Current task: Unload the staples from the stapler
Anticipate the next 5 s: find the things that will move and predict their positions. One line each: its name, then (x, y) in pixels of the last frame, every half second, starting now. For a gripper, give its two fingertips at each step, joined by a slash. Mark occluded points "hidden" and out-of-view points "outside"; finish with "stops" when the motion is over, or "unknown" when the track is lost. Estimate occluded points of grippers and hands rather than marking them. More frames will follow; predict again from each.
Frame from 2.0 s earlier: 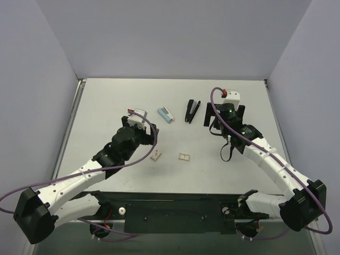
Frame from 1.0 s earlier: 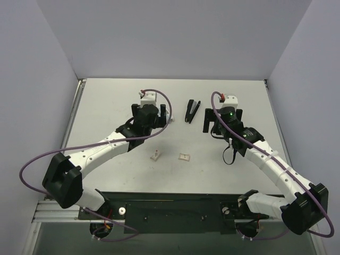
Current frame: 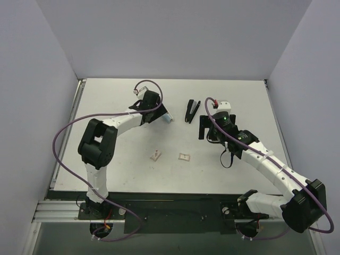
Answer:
light blue and white stapler: (166, 114) (166, 114) (166, 114) (166, 114) (166, 114) (167, 115) (169, 121) (170, 131) (168, 142) (167, 147) (166, 148)
robot's left gripper: (155, 117)/(164, 111) (156, 119)/(165, 113) (155, 118)/(163, 113) (157, 116)/(164, 110) (159, 114)/(163, 111) (161, 113)/(161, 112) (161, 117)/(162, 116) (170, 129)/(171, 129) (167, 138)/(169, 138) (162, 141)/(163, 142) (161, 143)/(162, 143)
robot's right gripper: (201, 131)/(221, 131) (200, 132)/(220, 131) (199, 133)/(219, 132) (199, 133)/(219, 132) (199, 134)/(219, 132) (199, 135)/(219, 133) (195, 136)/(215, 134) (188, 142)/(206, 140) (179, 150)/(194, 149) (168, 149)/(182, 148) (167, 142)/(177, 143)

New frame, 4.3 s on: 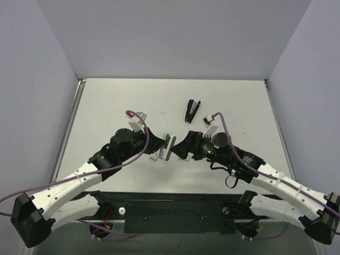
light blue and white stapler: (167, 147) (166, 148) (165, 149) (165, 150) (171, 151) (177, 153) (179, 164) (179, 170) (173, 165) (169, 164) (171, 167)
robot's left gripper: (163, 141)/(164, 141) (161, 142)/(162, 143) (160, 143)/(162, 143) (161, 142)/(162, 142) (161, 142)/(164, 142) (162, 141)/(169, 145) (171, 147)/(173, 154) (171, 151)/(170, 159) (169, 152)/(166, 163) (167, 154)/(166, 160) (168, 156)/(167, 161)
robot's right gripper: (171, 149)/(185, 148) (167, 144)/(179, 144) (166, 142)/(175, 142) (166, 141)/(173, 141) (168, 141)/(171, 142) (179, 145)/(183, 144) (182, 158)/(185, 155) (179, 163)/(181, 159) (170, 157)/(172, 154) (169, 154)/(171, 152) (171, 157)/(173, 154)

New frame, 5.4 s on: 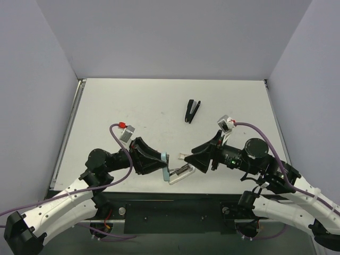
light blue and white stapler: (175, 170) (175, 165) (174, 160) (174, 154) (174, 144) (174, 134) (174, 129) (173, 124) (171, 125) (168, 122) (168, 121)
small strip of staples: hidden hidden hidden hidden hidden hidden hidden hidden hidden (170, 143) (171, 158)
robot's left gripper: (168, 158)/(167, 163) (169, 161)/(169, 166) (168, 158)/(170, 163) (168, 144)/(172, 147) (169, 137)/(173, 139) (171, 125)/(175, 127) (170, 119)/(175, 121) (172, 115)/(177, 116) (173, 112)/(178, 113) (171, 108)/(176, 109) (171, 107)/(176, 108)
robot's right gripper: (185, 157)/(190, 150) (186, 161)/(192, 153) (186, 160)/(193, 152) (185, 146)/(189, 142) (184, 127)/(184, 127) (179, 126)/(180, 126) (177, 128)/(177, 128) (173, 129)/(174, 128) (170, 128)/(170, 128) (165, 126)/(166, 126) (166, 124)/(167, 124)

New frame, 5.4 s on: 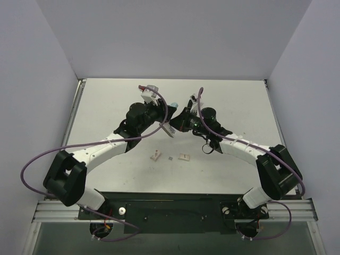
light blue and white stapler: (168, 120) (167, 125) (160, 132) (157, 139) (156, 146) (155, 150) (160, 159) (169, 170) (167, 154) (160, 129) (157, 125)
robot's left gripper: (170, 107)/(176, 108) (168, 114)/(173, 116) (157, 119)/(160, 121) (156, 129)/(158, 130) (158, 137)/(159, 138) (158, 143)/(159, 144) (162, 143)/(164, 146) (167, 167)/(168, 170) (162, 153)/(165, 156) (155, 125)/(161, 127) (153, 121)/(159, 122)
robot's right gripper: (167, 122)/(168, 122) (176, 127)/(177, 126) (183, 145)/(184, 145) (169, 156)/(170, 155) (163, 148)/(164, 148) (159, 150)/(160, 149) (163, 149)/(164, 148) (157, 138)/(158, 137) (176, 127)/(177, 126) (188, 133)/(189, 133) (188, 143)/(189, 142)

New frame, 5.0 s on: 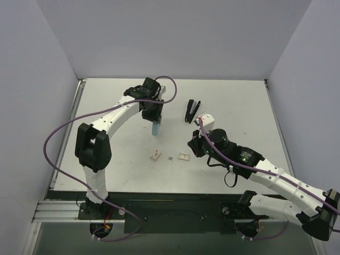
light blue and white stapler: (157, 125) (150, 119) (150, 118) (150, 117) (150, 117) (150, 117) (150, 117) hidden hidden (150, 117) (150, 117)
robot's left gripper: (153, 121)/(158, 122) (147, 115)/(153, 116) (148, 116)/(153, 117) (148, 115)/(153, 116) (146, 116)/(154, 118) (140, 116)/(154, 117) (146, 103)/(161, 105) (153, 121)/(168, 125) (146, 132)/(161, 137) (143, 135)/(158, 139) (143, 134)/(158, 138)
robot's right gripper: (188, 143)/(189, 143) (188, 147)/(189, 146) (186, 150)/(187, 150) (185, 151)/(186, 150) (190, 152)/(192, 151) (188, 155)/(192, 153) (187, 147)/(199, 143) (198, 120)/(211, 121) (199, 106)/(210, 110) (194, 105)/(203, 109) (195, 107)/(203, 110)

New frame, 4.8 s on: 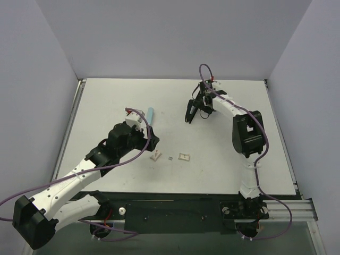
black stapler: (192, 110) (192, 110) (194, 113) (197, 118) (196, 121) (190, 134) (184, 142) (177, 148) (174, 147) stops
robot's left gripper: (144, 134)/(158, 138) (143, 134)/(158, 138) (143, 134)/(158, 138) (145, 135)/(160, 139) (152, 137)/(164, 140) (159, 135)/(168, 138) (163, 134)/(170, 135) (166, 134)/(172, 135) stops
robot's right gripper: (196, 107)/(204, 111) (195, 108)/(201, 111) (196, 108)/(197, 108) (201, 116)/(202, 117) (199, 116)/(200, 116) (194, 128)/(196, 128) (187, 138)/(189, 137) (177, 144)/(178, 144) (176, 142)/(178, 141) stops

